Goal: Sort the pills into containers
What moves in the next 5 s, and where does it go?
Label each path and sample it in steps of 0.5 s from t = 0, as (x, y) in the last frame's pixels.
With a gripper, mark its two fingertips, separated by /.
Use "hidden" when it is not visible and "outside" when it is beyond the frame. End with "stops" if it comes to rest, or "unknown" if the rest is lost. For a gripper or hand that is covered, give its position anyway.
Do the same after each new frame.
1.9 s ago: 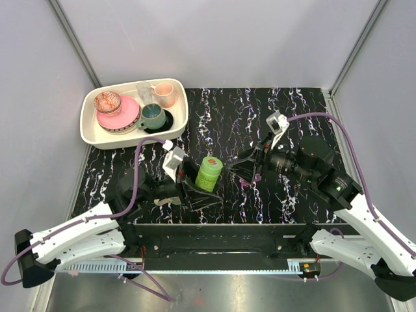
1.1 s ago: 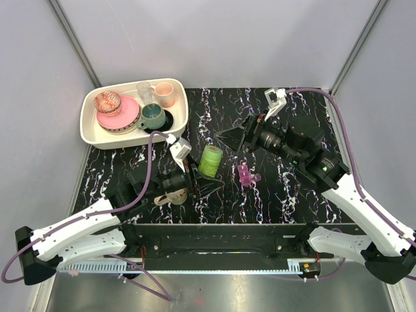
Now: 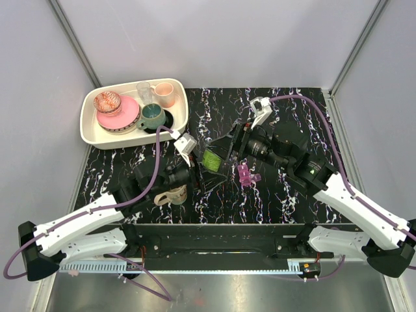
green pill bottle: (211, 161) (211, 164) (212, 167) (212, 170) (210, 168) (209, 167) (206, 165) (202, 163) (203, 163) stops
green bottle cap: (214, 150) (215, 154) (216, 157) (217, 160) (215, 157) (213, 155) (210, 154) stops
robot's left gripper: (220, 169)/(227, 176) (219, 168)/(226, 176) (222, 177)/(226, 187) (225, 180)/(226, 192) (223, 180)/(225, 191) (220, 175)/(224, 185) (218, 174)/(222, 184) (215, 172)/(219, 182) (214, 172)/(218, 182) (216, 173)/(221, 183) (217, 172)/(222, 182)
robot's right gripper: (206, 144)/(218, 140) (206, 145)/(214, 142) (207, 159)/(212, 151) (211, 174)/(215, 160) (213, 173)/(218, 157) (207, 154)/(217, 145) (210, 154)/(219, 146) (217, 156)/(226, 148) (220, 145)/(230, 135) (205, 143)/(217, 136) (203, 151)/(213, 144)

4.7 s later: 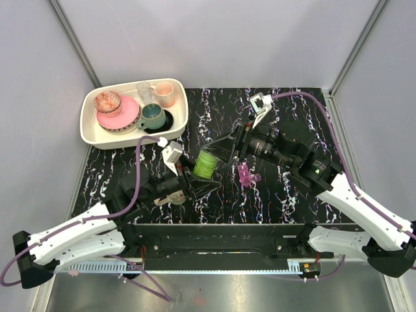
green pill bottle: (205, 164) (206, 163) (207, 162) (207, 162) (207, 162) (208, 168) (209, 176) stops
green bottle cap: (209, 153) (210, 152) (210, 151) (210, 151) (210, 151) (211, 157) (214, 166) stops
robot's left gripper: (216, 173)/(221, 182) (217, 172)/(223, 181) (218, 172)/(223, 181) (217, 171)/(223, 181) (217, 172)/(223, 181) (218, 176)/(222, 185) (224, 188)/(223, 200) stops
robot's right gripper: (204, 146)/(215, 139) (203, 154)/(211, 148) (205, 154)/(214, 147) (207, 151)/(216, 144) (206, 151)/(213, 146) (207, 157)/(212, 150) (212, 172)/(213, 160) (211, 171)/(214, 156) (215, 172)/(219, 157) (218, 173)/(222, 158) (220, 174)/(225, 158)

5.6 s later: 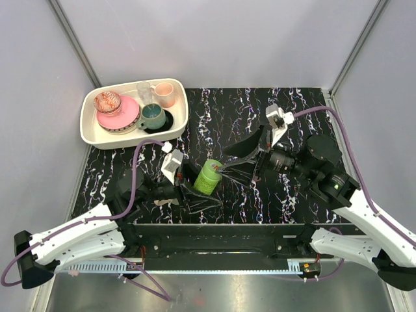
green pill bottle: (208, 178) (209, 178) (209, 177) (209, 176) (210, 177) (210, 180) (209, 180) (206, 172) (203, 166) stops
green bottle cap: (214, 168) (214, 167) (214, 166) (215, 165) (216, 167) (216, 170) (215, 169) (211, 162) (207, 155) stops
robot's left gripper: (222, 188)/(221, 201) (222, 188)/(222, 200) (222, 186)/(223, 198) (222, 185)/(223, 197) (223, 188)/(223, 201) (224, 189)/(223, 202) (224, 195)/(222, 208) (223, 196)/(222, 208) (211, 173)/(217, 182) stops
robot's right gripper: (217, 168)/(222, 150) (210, 165)/(215, 152) (210, 169)/(213, 157) (211, 168)/(213, 158) (213, 171)/(214, 161) (214, 173)/(215, 162) (215, 181)/(214, 168) (217, 163)/(221, 142) (205, 143)/(222, 142) (198, 146)/(214, 146) (199, 148)/(208, 148)

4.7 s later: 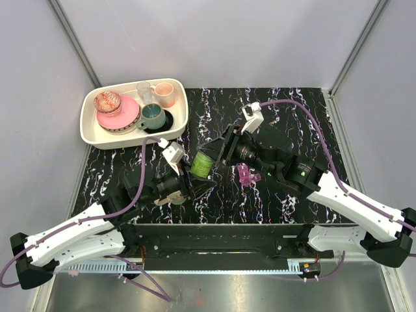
green pill bottle: (202, 164) (202, 169) (202, 181) (199, 182) (194, 181) (190, 178) (198, 177) (213, 177) (228, 177) (238, 176) (238, 176)
green bottle cap: (206, 154) (207, 158) (209, 169) hidden hidden hidden hidden hidden hidden hidden hidden
robot's left gripper: (209, 173)/(216, 181) (210, 176)/(216, 184) (217, 189)/(217, 202) (217, 195)/(216, 207) (206, 188)/(209, 199) (200, 186)/(204, 196) (204, 187)/(210, 195) (211, 190)/(217, 199) (221, 189)/(228, 198) (232, 182)/(239, 191) (228, 185)/(235, 194)
robot's right gripper: (200, 148)/(209, 148) (200, 152)/(209, 149) (202, 170)/(205, 160) (212, 157)/(216, 146) (249, 143)/(261, 144) (244, 153)/(255, 155) (241, 162)/(252, 161) (254, 164)/(266, 164) (267, 159)/(279, 160) (276, 156)/(289, 157) (280, 157)/(294, 158)

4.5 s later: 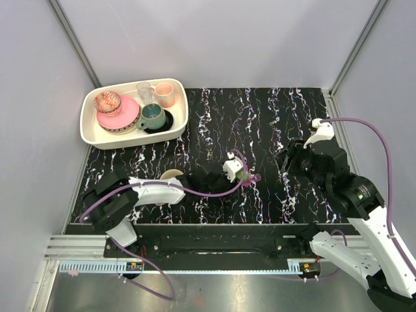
robot's left gripper: (232, 183)/(239, 192) (227, 186)/(235, 194) (227, 187)/(233, 195) (226, 187)/(233, 196) (226, 187)/(233, 196) (225, 187)/(232, 196) (225, 187)/(231, 196) stops
robot's right gripper: (277, 156)/(290, 157) (281, 158)/(294, 158) (283, 158)/(296, 159) (284, 159)/(297, 159) (284, 159)/(297, 159) (284, 160)/(297, 160) (283, 160)/(297, 160) (286, 160)/(300, 160) (288, 160)/(302, 160) (290, 160)/(304, 160) (293, 159)/(307, 160)

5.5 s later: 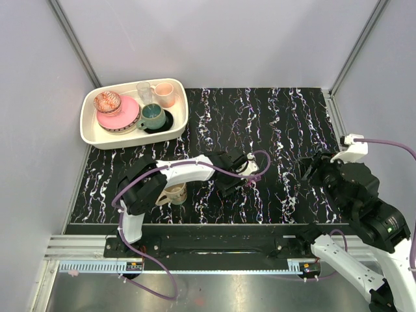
robot's right gripper: (300, 158)/(314, 160) (311, 157)/(325, 160) (312, 157)/(326, 161) (313, 157)/(327, 161) (313, 158)/(327, 161) (313, 158)/(327, 161) (313, 158)/(327, 161) (313, 158)/(327, 162) (313, 158)/(326, 162) (313, 159)/(327, 162) (316, 159)/(330, 163)

